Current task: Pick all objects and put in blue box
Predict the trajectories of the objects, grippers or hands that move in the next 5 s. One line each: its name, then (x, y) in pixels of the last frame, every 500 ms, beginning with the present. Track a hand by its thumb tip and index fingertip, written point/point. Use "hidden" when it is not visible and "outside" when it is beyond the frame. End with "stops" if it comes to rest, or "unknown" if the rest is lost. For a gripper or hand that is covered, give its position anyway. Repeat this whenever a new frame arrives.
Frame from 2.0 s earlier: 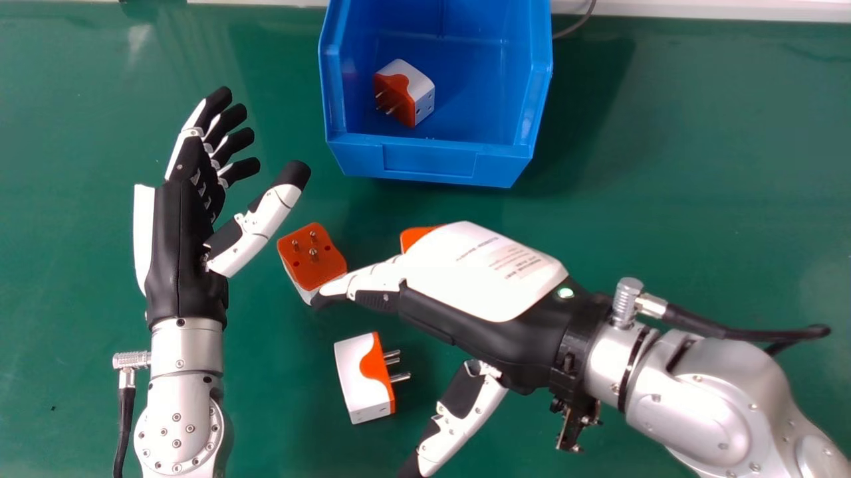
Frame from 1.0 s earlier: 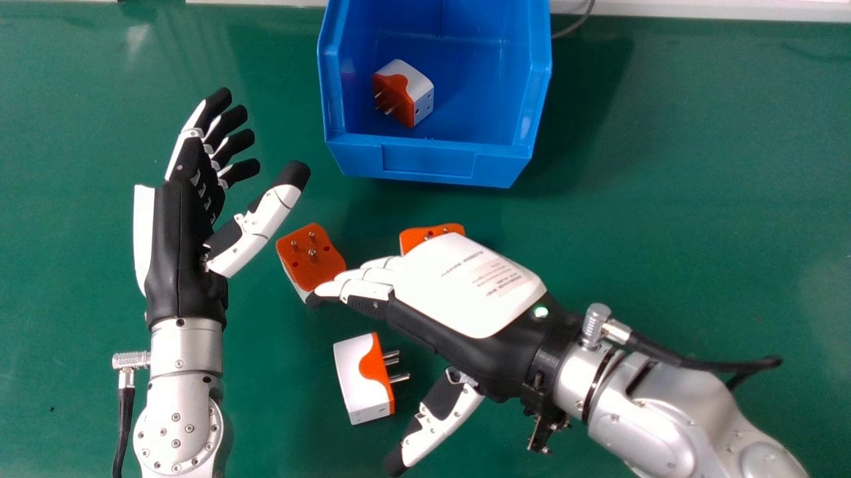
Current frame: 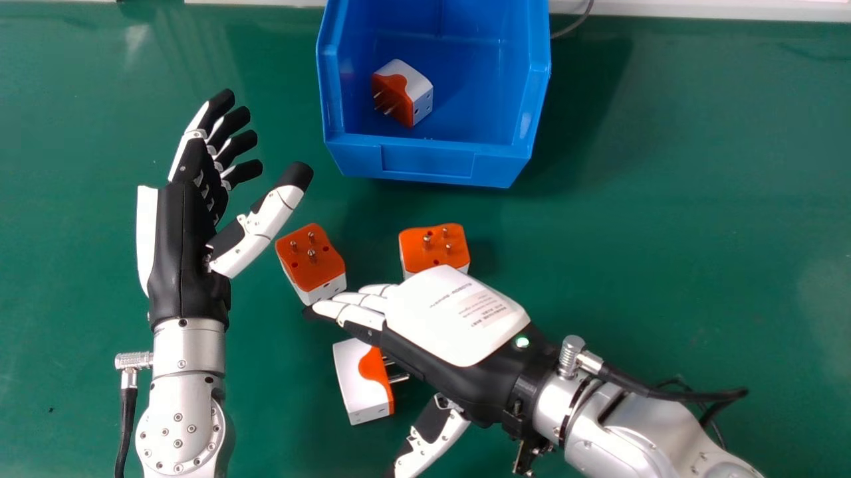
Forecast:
white and orange plug adapter: (366, 378) (366, 378) (366, 378) (366, 378) (365, 378) (362, 378) (362, 378) (362, 376) (362, 377) (369, 366) (363, 351)
right robot hand: (392, 477)/(306, 313) (396, 477)/(314, 321) (388, 474)/(314, 319) (381, 465)/(304, 318) (376, 457)/(295, 318) (374, 455)/(293, 323) (374, 452)/(295, 328) (372, 446)/(305, 340) (371, 443)/(314, 353) (373, 427)/(326, 347) (363, 412)/(319, 333)

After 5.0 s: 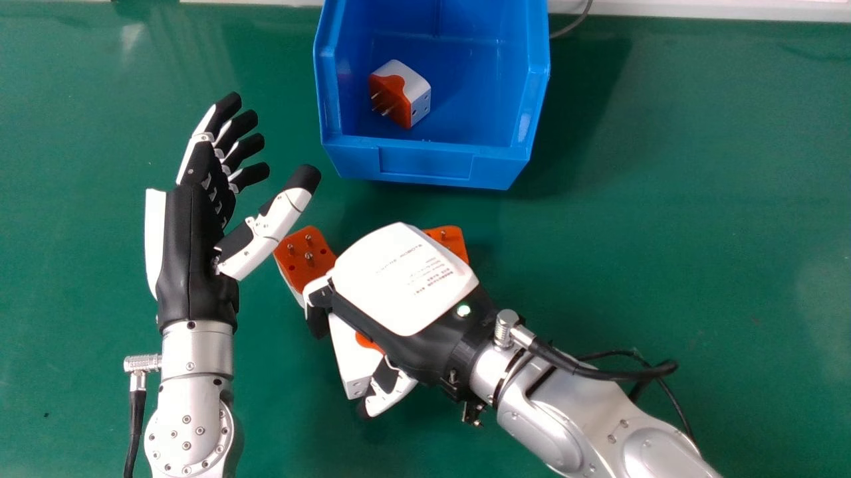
white and orange plug adapter: (363, 351) (344, 333) (364, 256) (379, 234) (437, 130) (467, 24) (480, 10) (486, 12) (481, 40) (479, 62) (485, 62)
left robot hand: (312, 171)/(235, 98) (312, 173)/(234, 98) (307, 170)/(235, 98) (271, 153)/(195, 97) (266, 149)/(197, 98) (273, 149)/(206, 97) (275, 150)/(207, 97) stops
right robot hand: (363, 412)/(319, 333) (338, 405)/(293, 316) (347, 332)/(308, 234) (356, 309)/(326, 210) (410, 208)/(384, 105) (433, 101)/(415, 3) (453, 72)/(434, 1) (465, 66)/(444, 7) (467, 96)/(440, 25) (470, 119)/(439, 40) (479, 115)/(447, 39)

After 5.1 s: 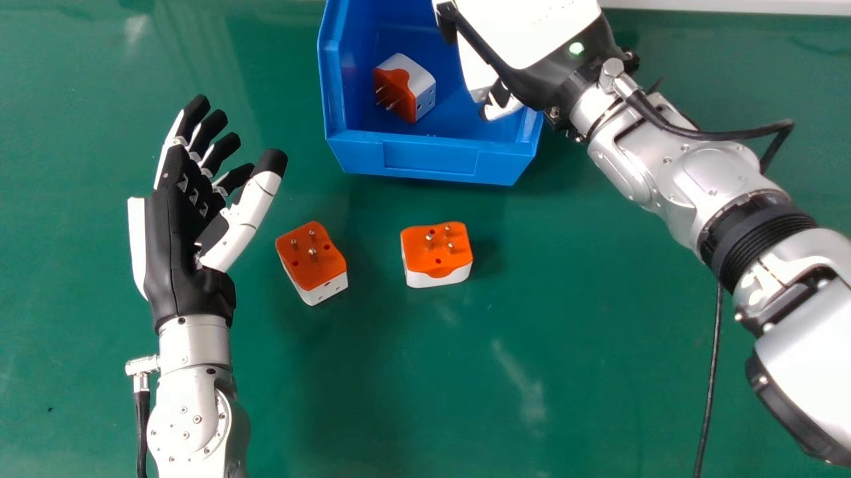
white and orange plug adapter: (487, 62) (455, 102) (464, 42) stops
right robot hand: (481, 114)/(448, 39) (488, 97)/(432, 0) (488, 98)/(432, 0) (461, 82)/(423, 0) (455, 159)/(423, 0) (469, 252)/(396, 49) (461, 295)/(372, 114) (455, 317)/(368, 158) (447, 328)/(364, 177) (445, 349)/(371, 207) (452, 355)/(379, 220)

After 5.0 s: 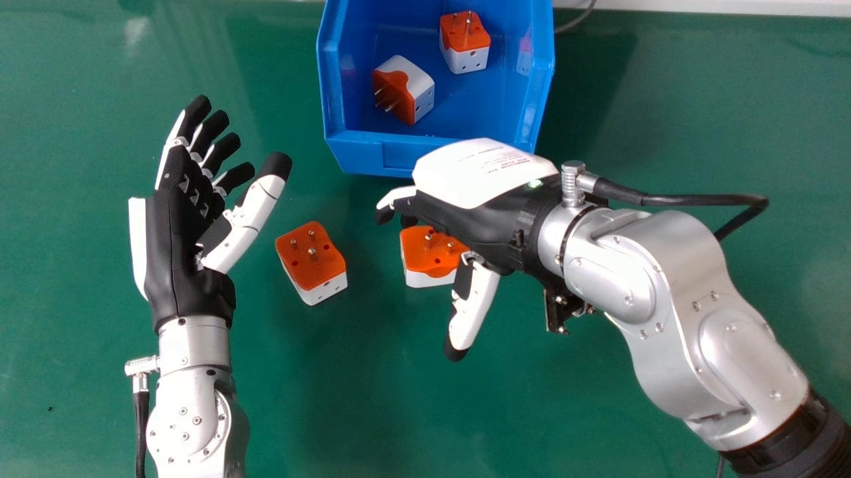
white and orange plug adapter: (435, 255) (435, 255) (437, 257) (438, 259) (438, 263) (436, 266) (433, 270) (433, 277) stops
right robot hand: (452, 355)/(379, 220) (443, 345)/(375, 200) (443, 349)/(381, 205) (443, 354)/(387, 209) (447, 362)/(389, 221) (447, 371)/(386, 237) (441, 366)/(374, 238) (447, 358)/(381, 252) (441, 339)/(383, 252) (432, 326)/(386, 250) (429, 323)/(389, 253)

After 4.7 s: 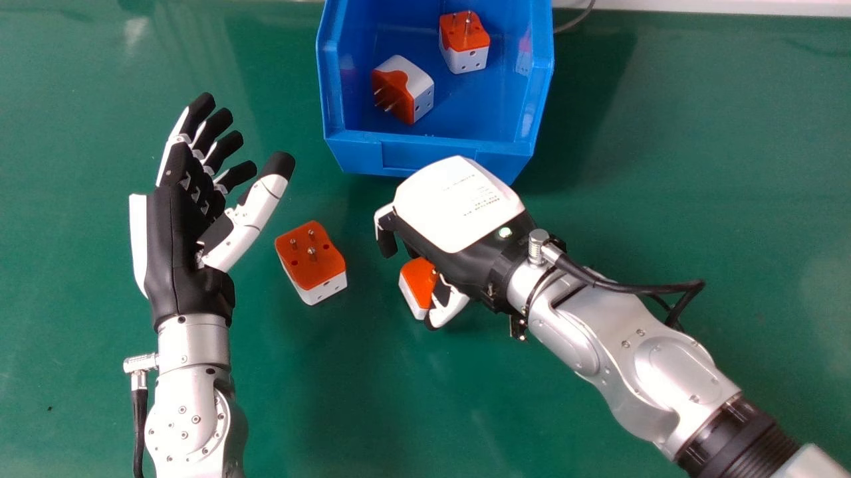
white and orange plug adapter: (432, 283) (431, 282) (430, 277) (427, 264) (427, 215) (427, 157) (433, 97) (436, 65) (440, 46) (451, 72) (465, 82)
right robot hand: (429, 324)/(388, 252) (428, 323)/(389, 254) (425, 317)/(388, 248) (420, 304)/(386, 232) (416, 258)/(386, 179) (415, 202)/(386, 113) (419, 142)/(396, 50) (422, 111)/(399, 23) (427, 91)/(403, 9) (444, 113)/(414, 43) (467, 123)/(432, 55)

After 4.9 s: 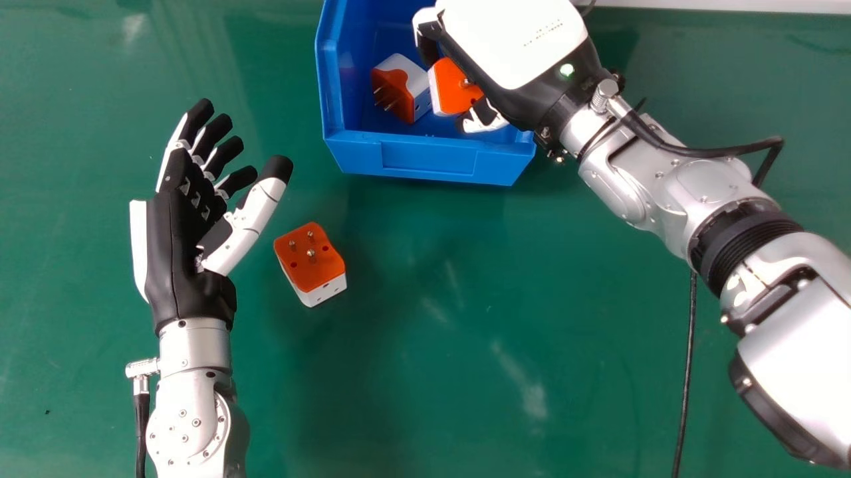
white and orange plug adapter: (461, 84) (479, 75) (477, 89) (465, 105) (456, 102) stops
left robot hand: (283, 162)/(207, 104) (285, 163)/(210, 104) (285, 163)/(209, 104) (285, 163)/(208, 103) (286, 162)/(210, 102) (285, 161)/(209, 101) (284, 161)/(209, 101) (283, 160)/(207, 101) (281, 159)/(205, 101) (274, 155)/(200, 100) (247, 142)/(182, 98)
right robot hand: (461, 126)/(428, 58) (488, 110)/(448, 43) (500, 101)/(448, 19) (495, 93)/(439, 2) (462, 111)/(422, 0) (420, 175)/(398, 0) (383, 237)/(371, 4) (366, 285)/(351, 61) (350, 332)/(331, 119) (330, 371)/(312, 168) (296, 373)/(295, 182)

